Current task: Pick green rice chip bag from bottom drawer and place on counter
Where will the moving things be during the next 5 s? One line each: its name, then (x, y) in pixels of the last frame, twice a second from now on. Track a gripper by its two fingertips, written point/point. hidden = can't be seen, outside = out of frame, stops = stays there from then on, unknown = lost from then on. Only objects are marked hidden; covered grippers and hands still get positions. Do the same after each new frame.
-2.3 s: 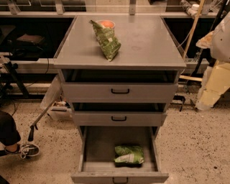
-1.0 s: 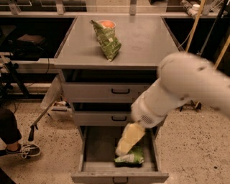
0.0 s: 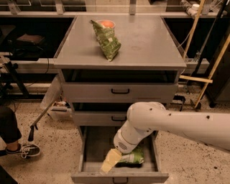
robot gripper with yellow fingers: (103, 173)/(102, 169) (106, 157)/(105, 153) (109, 148)/(107, 145) (109, 148)/(107, 145) (110, 147)/(109, 144) (113, 145)/(112, 142) (114, 144)/(113, 142) (119, 144)/(118, 142) (126, 145)/(125, 143) (128, 148)/(127, 145) (130, 151)/(128, 148)

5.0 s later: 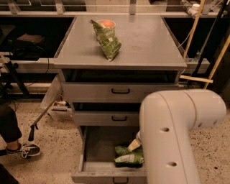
robot gripper with yellow fingers: (130, 151)/(128, 148) (131, 151)/(129, 148) (130, 155)/(129, 152) (128, 161)/(127, 158) (124, 166)/(125, 162) (122, 164)/(122, 159) (119, 163)/(120, 157) (118, 163)/(118, 158) (117, 164)/(116, 158) (118, 162)/(117, 157) (118, 160)/(118, 156)

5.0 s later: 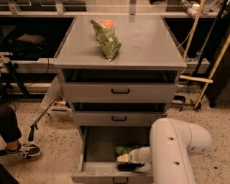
green rice chip bag: (130, 155) (129, 156) (128, 156) (127, 155) (134, 148) (144, 137) (152, 131) (149, 138) (147, 145) (142, 149) (128, 132)
robot gripper with yellow fingers: (118, 160)/(118, 156) (121, 159)/(121, 156) (123, 158)/(123, 156) (124, 157)/(124, 155) (133, 148)/(133, 146) (146, 135)/(146, 133) (155, 128)/(155, 126) (152, 134)/(153, 132) (150, 140)/(151, 137) (145, 143)/(147, 139) (132, 126)/(136, 119)

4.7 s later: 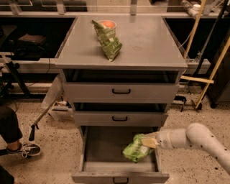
green rice chip bag: (138, 148) (125, 124) (122, 112) (127, 108) (142, 102) (151, 66) (150, 20) (145, 7) (139, 15) (142, 36) (143, 43)
robot gripper with yellow fingers: (142, 142)/(144, 136) (130, 118)/(134, 111) (128, 106)/(134, 101) (134, 102)/(139, 96) (149, 96)/(153, 89) (160, 59)/(165, 52) (161, 10)/(166, 3) (155, 3)/(159, 1) (144, 5)/(147, 1) (146, 29)/(149, 25) (145, 37)/(148, 33)

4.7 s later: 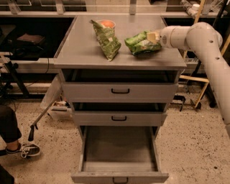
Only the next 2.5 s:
robot gripper with yellow fingers: (147, 37)/(149, 33) (145, 37)/(147, 33) (142, 38)/(145, 34) (141, 38)/(144, 33) (144, 36)/(146, 32) (146, 34)/(148, 31)

